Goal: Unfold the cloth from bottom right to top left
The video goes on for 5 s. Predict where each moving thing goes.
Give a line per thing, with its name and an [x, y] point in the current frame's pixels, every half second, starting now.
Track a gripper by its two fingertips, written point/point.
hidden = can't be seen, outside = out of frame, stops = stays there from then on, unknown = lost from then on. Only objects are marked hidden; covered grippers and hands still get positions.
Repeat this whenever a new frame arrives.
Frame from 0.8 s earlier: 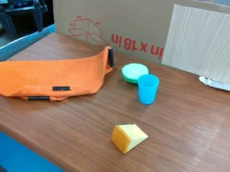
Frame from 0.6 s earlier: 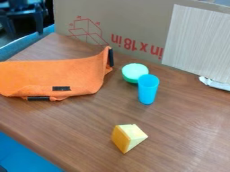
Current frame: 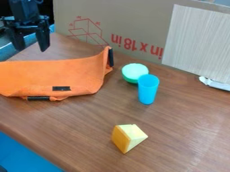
orange cloth with black tape: [57, 76] [57, 76] [57, 76] [57, 76] [57, 76] [57, 76] [57, 76] [57, 76] [57, 77] [57, 74] [57, 66]
black robot gripper: [20, 50]/[44, 51] [32, 63]/[47, 72] [38, 69]/[50, 81] [42, 72]/[52, 85] [47, 85]/[56, 99] [50, 85]/[59, 100] [51, 85]/[60, 98] [51, 86]/[60, 97] [50, 93]/[52, 95] [44, 64]/[47, 65] [46, 38]/[50, 38]

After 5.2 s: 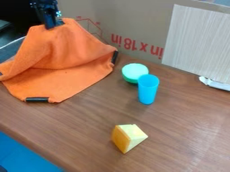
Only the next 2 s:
orange cloth with black tape: [57, 62] [57, 58] [57, 60] [57, 65] [57, 69]
black robot gripper: [48, 28]/[51, 28] [45, 18]/[48, 18] [41, 21]/[48, 21] [37, 21]/[47, 23] [32, 20]/[46, 26]

